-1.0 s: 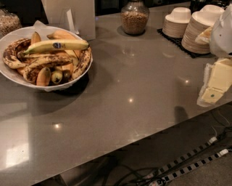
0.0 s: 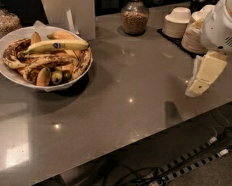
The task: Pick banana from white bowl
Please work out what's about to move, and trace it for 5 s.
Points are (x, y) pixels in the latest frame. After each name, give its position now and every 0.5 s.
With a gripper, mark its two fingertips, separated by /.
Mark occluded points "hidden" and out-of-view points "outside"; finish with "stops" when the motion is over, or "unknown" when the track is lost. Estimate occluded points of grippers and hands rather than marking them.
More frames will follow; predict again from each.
robot gripper: (191, 94)/(190, 29) (172, 80)/(170, 19) (156, 67)/(152, 9) (139, 59)/(134, 2) (121, 52)/(116, 0) (117, 52)/(111, 0) (104, 49)/(98, 0) (87, 41)/(80, 6) (75, 35)/(69, 14) (70, 41)/(64, 19) (65, 46)/(59, 24)

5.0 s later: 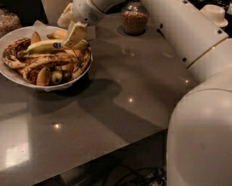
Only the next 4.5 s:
yellow banana with blue sticker: (57, 45) (57, 45) (57, 45) (57, 45) (57, 45) (57, 45) (57, 45) (59, 43) (61, 40) (65, 35)
robot gripper: (65, 46)/(59, 24) (63, 49)/(58, 27) (63, 50)/(58, 30) (63, 53)/(59, 33) (63, 54)/(59, 35) (62, 51)/(60, 38) (62, 50)/(60, 39) (63, 47)/(61, 36) (65, 44)/(62, 32) (69, 40)/(65, 27)

